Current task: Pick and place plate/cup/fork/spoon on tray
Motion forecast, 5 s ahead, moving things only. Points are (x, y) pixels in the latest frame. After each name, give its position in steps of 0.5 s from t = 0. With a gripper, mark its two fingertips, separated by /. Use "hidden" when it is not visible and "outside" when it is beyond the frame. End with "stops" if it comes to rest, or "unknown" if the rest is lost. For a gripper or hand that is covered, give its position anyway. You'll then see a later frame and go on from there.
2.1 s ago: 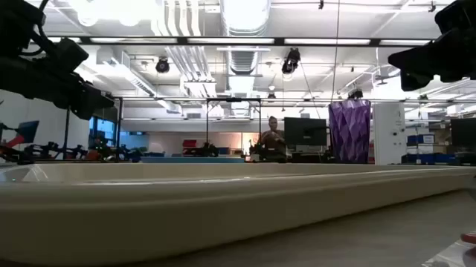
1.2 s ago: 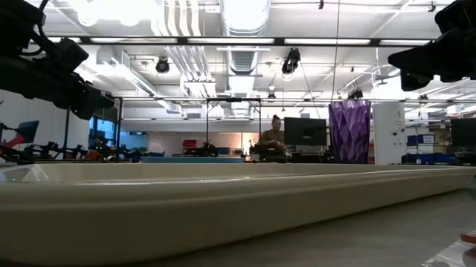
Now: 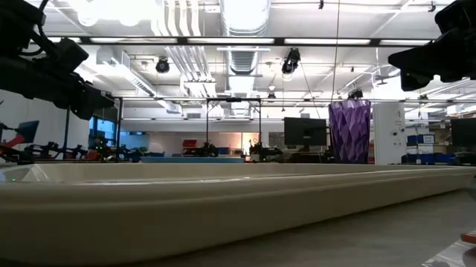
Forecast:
left gripper: (114, 102)/(114, 105) (114, 102)/(114, 105) (122, 83)/(122, 85) (126, 68)/(126, 70) (123, 64)/(123, 66) (121, 61)/(121, 63) stops
right gripper: (388, 58)/(388, 61) (388, 58)/(388, 61) (389, 30)/(389, 33) (385, 15)/(385, 19) (378, 15)/(378, 19) (369, 18)/(369, 22) (351, 35)/(352, 38) (332, 51)/(335, 55) (324, 73)/(328, 75) (331, 89)/(337, 91) (329, 95)/(340, 97)

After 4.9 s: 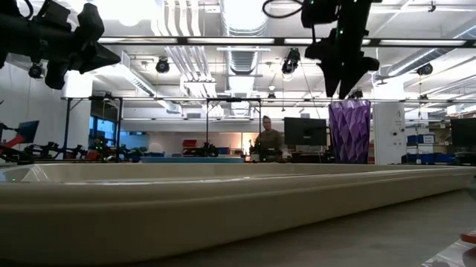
purple faceted cup: (350, 134) (343, 122) (335, 110) (314, 102) (275, 99) (261, 112) (262, 123) (262, 126) (262, 130) stops
right gripper: (329, 97)/(341, 99) (325, 89)/(334, 90) (321, 80)/(327, 81) (302, 72)/(306, 72) (263, 66)/(267, 66) (248, 77)/(253, 78) (247, 87)/(253, 88) (245, 86)/(253, 88) (244, 86)/(252, 88) (234, 63)/(244, 67) (240, 96)/(245, 96)

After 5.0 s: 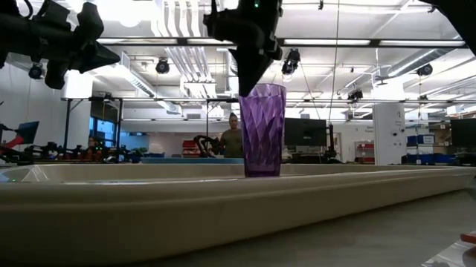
left gripper: (120, 59)/(120, 61) (120, 59)/(120, 61) (131, 50)/(131, 53) (143, 42)/(143, 45) (155, 34)/(155, 37) (161, 62)/(162, 63) (167, 89)/(170, 89) (163, 120)/(168, 119) (150, 149)/(162, 148) (144, 159)/(155, 159) (147, 155)/(151, 155)
right gripper: (240, 96)/(245, 96) (247, 104)/(252, 105) (283, 74)/(287, 76) (319, 45)/(321, 48) (355, 16)/(356, 20) (373, 9)/(374, 13) (391, 3)/(393, 5) (396, 0)/(398, 2) (391, 0)/(393, 3) stops

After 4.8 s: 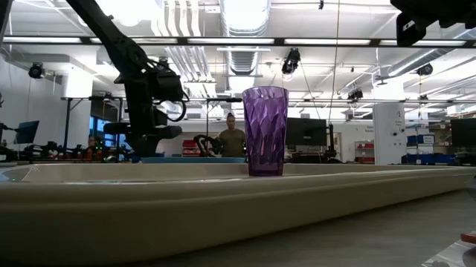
blue plate: (193, 162) (191, 156) (182, 78) hidden hidden hidden (199, 150) (198, 156) (196, 163) (196, 163) (188, 163)
left gripper: (146, 161)/(150, 161) (150, 146)/(153, 146) (140, 73)/(143, 72) outside outside outside (157, 133)/(164, 132) (171, 122)/(178, 119) (184, 111)/(191, 106) (188, 143)/(201, 137) (154, 163)/(167, 160)

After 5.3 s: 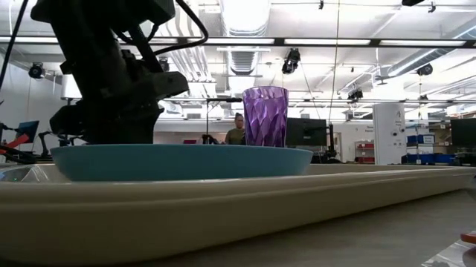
left gripper: (134, 168)/(147, 168) (156, 157)/(167, 156) (216, 59)/(223, 51) (225, 34)/(231, 24) (220, 29)/(225, 19) (214, 41)/(220, 31) (213, 43)/(219, 33) (214, 42)/(220, 32) (215, 40)/(221, 30) (215, 41)/(221, 30) (210, 35)/(215, 25)
right gripper: outside outside outside (381, 75)/(384, 78) (391, 136)/(397, 138) (370, 150)/(376, 153) (373, 168)/(381, 171) (376, 171)/(381, 173) (377, 155)/(381, 156) (386, 124)/(391, 126) (395, 121)/(400, 122)

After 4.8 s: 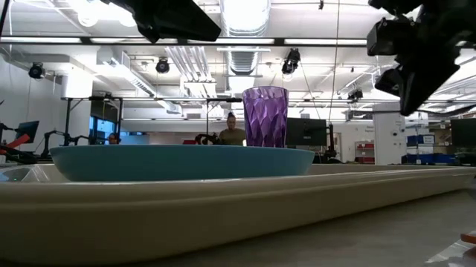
metal spoon: (422, 112) (395, 127) (367, 141) (353, 162) (349, 173) (348, 173) (348, 173) (345, 173) (336, 174) (327, 174) (325, 174)
left gripper: (215, 41)/(221, 30) (201, 26)/(206, 18) (188, 12)/(191, 6) (182, 7)/(184, 2) stops
right gripper: (402, 114)/(407, 116) (384, 131)/(389, 132) (366, 148)/(371, 148) (351, 161)/(359, 161) (335, 144)/(346, 144) (344, 146)/(350, 148) (346, 162)/(352, 165) (335, 171)/(340, 172) (325, 172)/(329, 174) (314, 174)/(319, 176) (306, 168)/(310, 170)

